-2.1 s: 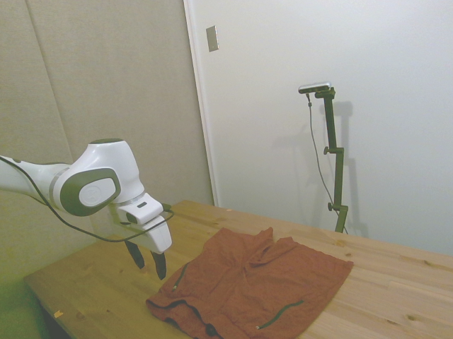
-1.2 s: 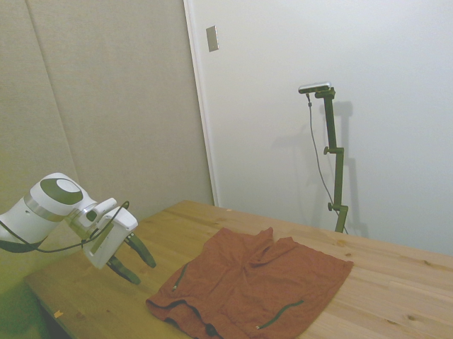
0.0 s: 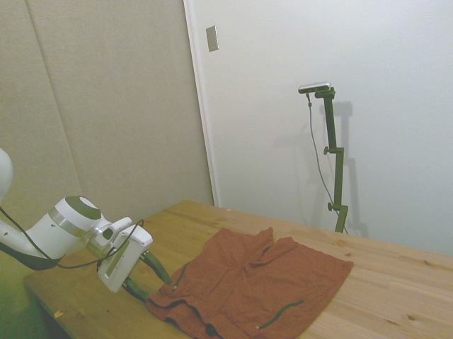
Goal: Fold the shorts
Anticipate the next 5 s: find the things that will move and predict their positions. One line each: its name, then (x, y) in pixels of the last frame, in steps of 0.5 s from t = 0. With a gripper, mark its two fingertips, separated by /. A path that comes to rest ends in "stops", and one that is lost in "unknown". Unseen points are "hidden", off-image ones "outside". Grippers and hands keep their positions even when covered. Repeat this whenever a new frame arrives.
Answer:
rust-orange shorts: (251, 288) (251, 288) (251, 288) (250, 288) (246, 288) (242, 288) (241, 289) (245, 291) (251, 293) stops
gripper: (167, 281)/(153, 300) (170, 282)/(156, 299) (167, 289)/(158, 299) (161, 295)/(158, 297) (151, 288)/(151, 288) (150, 275)/(150, 275) (172, 259)/(172, 259) (190, 279)/(190, 279) (213, 301)/(213, 301) (210, 294)/(210, 294) (218, 333)/(218, 333)

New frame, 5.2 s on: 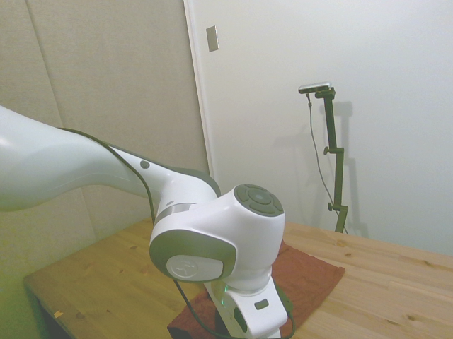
gripper: outside (219, 315)/(206, 303) (209, 279)/(189, 284) (211, 248)/(196, 268) (208, 253)/(193, 272) (200, 257)/(185, 275) (218, 260)/(202, 277) (225, 257)/(209, 272) (221, 263)/(211, 272) (217, 270)/(214, 273) (218, 265)/(218, 265)

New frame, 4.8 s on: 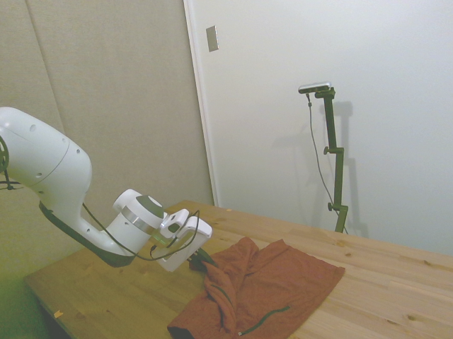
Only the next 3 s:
gripper: (216, 270)/(216, 270) (230, 250)/(230, 250) (258, 243)/(258, 243) (280, 244)/(280, 244) (283, 239)/(283, 239) (297, 232)/(289, 229) (296, 238)/(277, 229)

